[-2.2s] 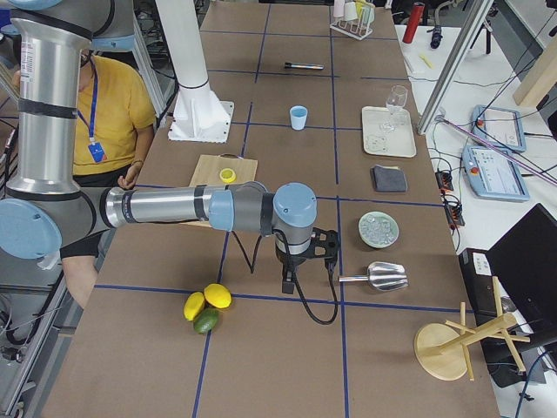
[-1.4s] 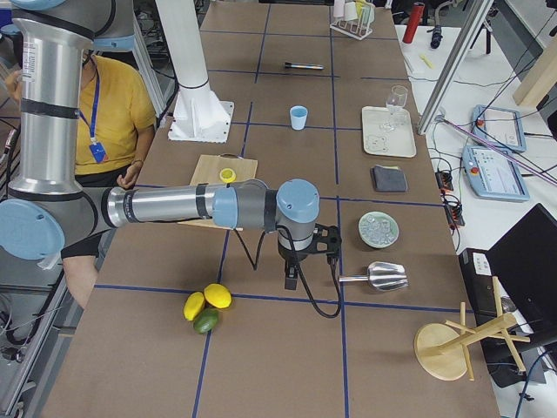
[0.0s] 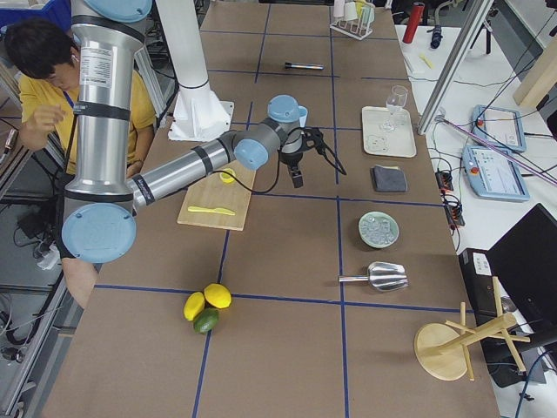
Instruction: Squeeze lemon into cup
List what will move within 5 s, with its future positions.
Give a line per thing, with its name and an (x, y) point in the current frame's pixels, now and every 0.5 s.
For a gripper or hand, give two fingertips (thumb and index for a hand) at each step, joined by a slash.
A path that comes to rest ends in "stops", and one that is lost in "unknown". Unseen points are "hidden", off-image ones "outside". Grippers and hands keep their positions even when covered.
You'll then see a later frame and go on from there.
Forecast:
yellow lemon slice: (227, 175) (227, 175) (227, 175) (227, 175) (229, 175) (229, 175) (229, 175) (230, 174) (231, 170) (233, 164) (244, 146)
hand on the left: (62, 118)/(66, 111) outside outside outside (89, 124)/(88, 118) (75, 94)/(74, 86) (87, 101)/(88, 97) (121, 141)/(126, 142) (132, 154)/(139, 159) (132, 155)/(139, 161) (136, 158)/(140, 165)
robot's right gripper: (289, 164)/(295, 185) (266, 151)/(268, 169) (245, 156)/(245, 173) (233, 161)/(232, 178) (231, 168)/(231, 184) (231, 169)/(230, 185) (231, 169)/(230, 184) (231, 170)/(231, 183) (232, 165)/(231, 176) (236, 162)/(236, 169) (244, 151)/(243, 157)

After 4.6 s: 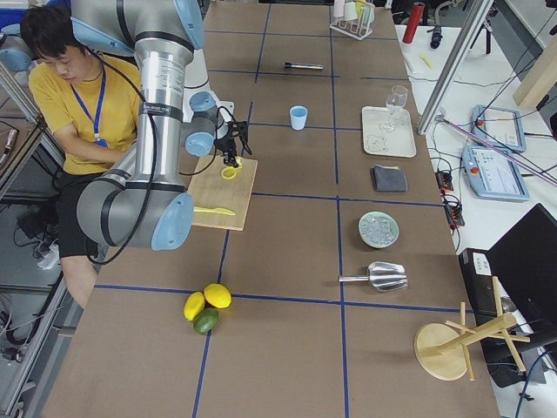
yellow lemon slice: (234, 162) (248, 141) (262, 122) (282, 112) (302, 102) hidden hidden hidden hidden hidden hidden
hand on the left: (132, 156)/(139, 162) (137, 159)/(140, 167) (141, 161)/(141, 171) (135, 159)/(136, 169) (128, 158)/(132, 167) (129, 161)/(130, 170) (130, 164)/(129, 174) (130, 168)/(128, 177) stops
robot's right gripper: (237, 161)/(237, 167) (248, 144)/(248, 150) (272, 111)/(272, 116) (299, 97)/(299, 101) (307, 100)/(307, 104) (303, 102)/(303, 105) (300, 100)/(301, 107) (300, 95)/(301, 107) (316, 102)/(321, 115) (344, 139)/(356, 155) (346, 189)/(360, 209)

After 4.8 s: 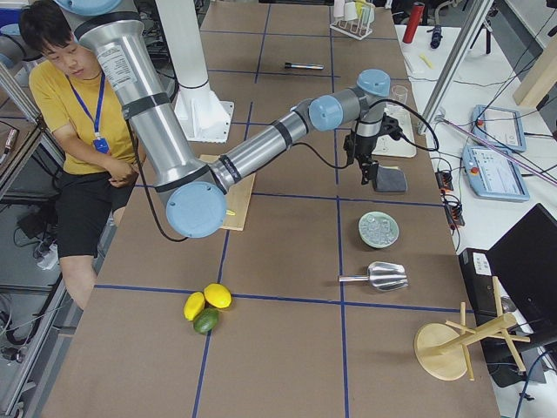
robot's left gripper: outside/(303, 1) outside/(304, 4) (318, 4)/(312, 11) (326, 19)/(318, 25) (334, 29)/(326, 36) (340, 32)/(333, 40) (325, 48)/(321, 56) (315, 57)/(312, 65) (311, 62)/(309, 71) (311, 65)/(308, 74) (311, 68)/(309, 75)
robot's right gripper: (349, 164)/(363, 182) (338, 215)/(351, 238) (322, 242)/(332, 269) (315, 247)/(324, 274) (310, 247)/(318, 275) (308, 248)/(316, 276) stops

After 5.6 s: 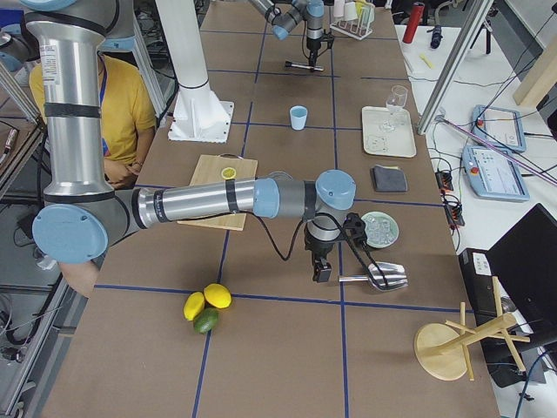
metal muddler with black tip: (305, 66) (315, 64) (328, 63) (332, 70) (326, 77) (317, 82) (308, 88) (309, 85) (311, 82) (314, 79) (322, 75)
hand on the left: (132, 169)/(131, 178) (132, 169)/(131, 177) (132, 168)/(130, 177) (131, 167)/(129, 176) (130, 167)/(129, 176) (130, 167)/(128, 176) (130, 167)/(128, 176) (130, 167)/(128, 176) (130, 167)/(128, 176) (127, 151)/(126, 160) (117, 100)/(121, 108)
robot's left gripper: (311, 71)/(310, 74) (325, 67)/(323, 70) (340, 66)/(338, 69) (342, 69)/(339, 71) (336, 66)/(331, 68) (320, 76)/(315, 78) (315, 84)/(309, 86) (306, 97)/(301, 99) (306, 93)/(301, 94) (323, 71)/(317, 73) (335, 71)/(330, 74)

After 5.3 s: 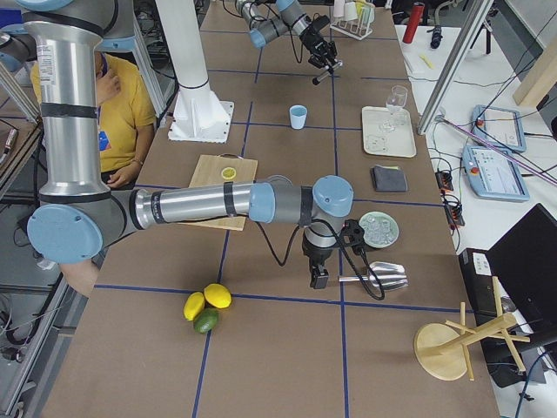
metal muddler with black tip: (327, 73) (322, 67) (316, 62) (311, 56) (309, 59) stops
hand on the left: (111, 70)/(118, 77) outside outside outside (124, 139)/(126, 145) (127, 149)/(128, 155) (130, 158)/(130, 166) (131, 164)/(131, 172) stops
robot's left gripper: (337, 71)/(332, 75) (335, 58)/(332, 61) (323, 56)/(323, 60) (317, 59)/(317, 62) (316, 61)/(316, 65) (316, 63)/(316, 67) (319, 56)/(317, 69) (321, 52)/(319, 63) (326, 57)/(323, 66) (328, 54)/(326, 63) (326, 36)/(326, 43)
robot's right gripper: (307, 256)/(314, 285) (307, 256)/(313, 286) (307, 257)/(313, 286) (307, 257)/(314, 286) (307, 257)/(314, 286) (308, 257)/(314, 286) (308, 257)/(314, 286) (310, 255)/(317, 284) (320, 259)/(328, 289) (323, 262)/(331, 292) (322, 263)/(330, 293)

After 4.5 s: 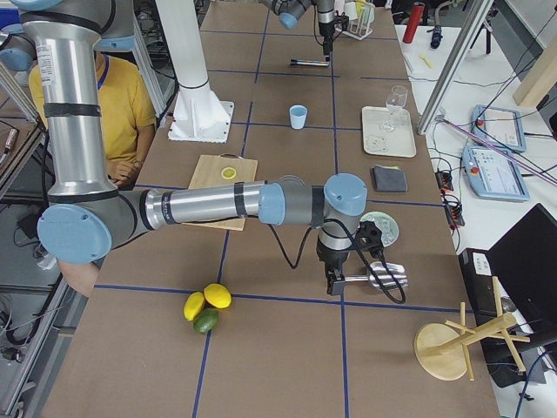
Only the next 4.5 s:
robot's left gripper: (328, 54)/(326, 63) (326, 37)/(326, 43) (325, 30)/(325, 38) (325, 33)/(325, 41) (325, 34)/(325, 43) (325, 6)/(322, 15) outside stops
robot's right gripper: (323, 262)/(331, 292) (323, 263)/(330, 293) (321, 264)/(328, 294) (316, 262)/(323, 292) (318, 260)/(326, 290) (310, 266)/(317, 295) (304, 272)/(310, 302) (304, 273)/(309, 304) stops

